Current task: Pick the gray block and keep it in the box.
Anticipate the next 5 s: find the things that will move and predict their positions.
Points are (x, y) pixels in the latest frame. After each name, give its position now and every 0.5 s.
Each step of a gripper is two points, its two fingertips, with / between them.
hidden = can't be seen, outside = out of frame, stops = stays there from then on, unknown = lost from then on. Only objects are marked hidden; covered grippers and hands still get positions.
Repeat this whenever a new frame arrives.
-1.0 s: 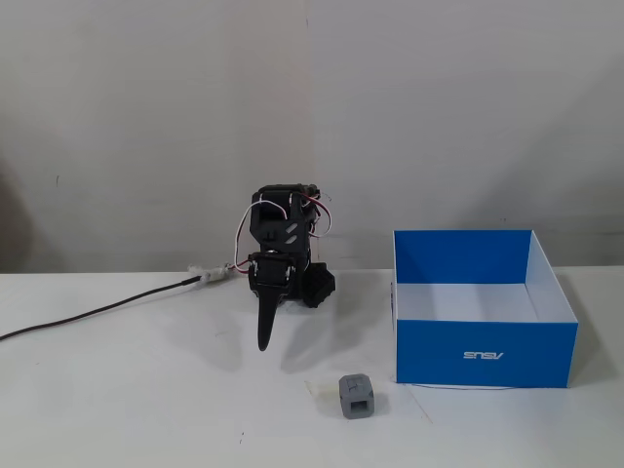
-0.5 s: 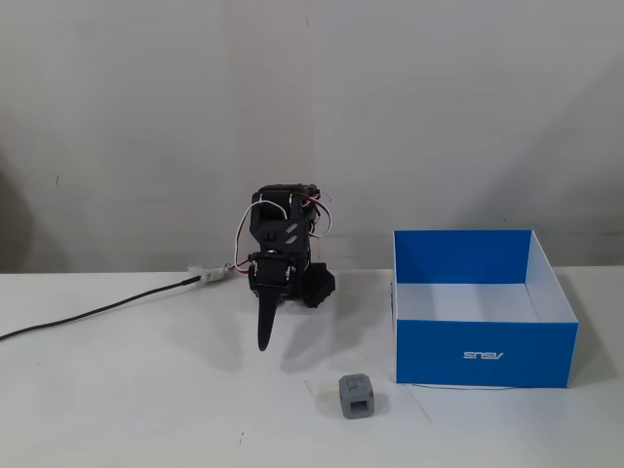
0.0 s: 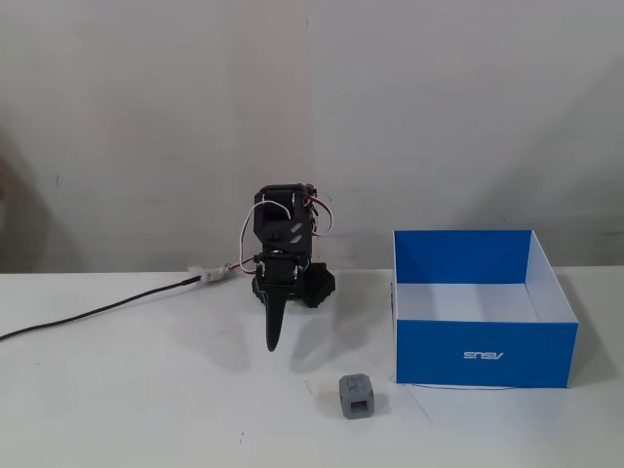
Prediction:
gray block: (357, 396) (357, 396) (357, 396) (357, 396) (357, 396) (357, 396) (357, 396) (382, 340) (413, 271) (445, 202) hidden
gripper: (273, 349)/(273, 349) (277, 350)/(277, 350) (286, 343)/(286, 343) (304, 286)/(304, 286) (342, 305)/(351, 305) (349, 357)/(360, 372) (355, 386)/(370, 413) (354, 390)/(358, 400) (375, 274)/(381, 274) (447, 208)/(458, 202) (458, 252)/(486, 245)

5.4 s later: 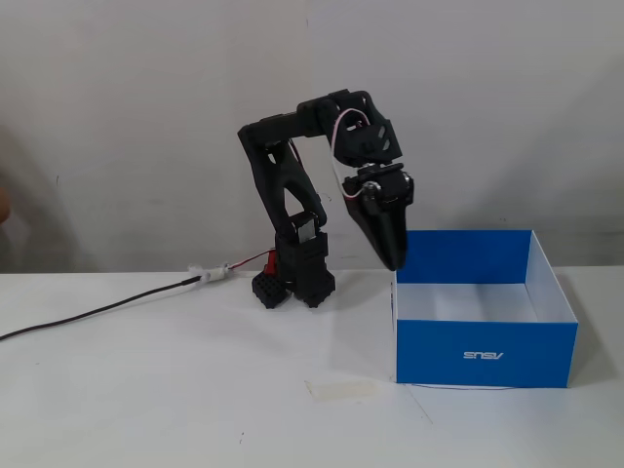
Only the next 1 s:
gripper: (404, 269)/(404, 269) (298, 321)/(298, 321) (277, 348)/(277, 348)

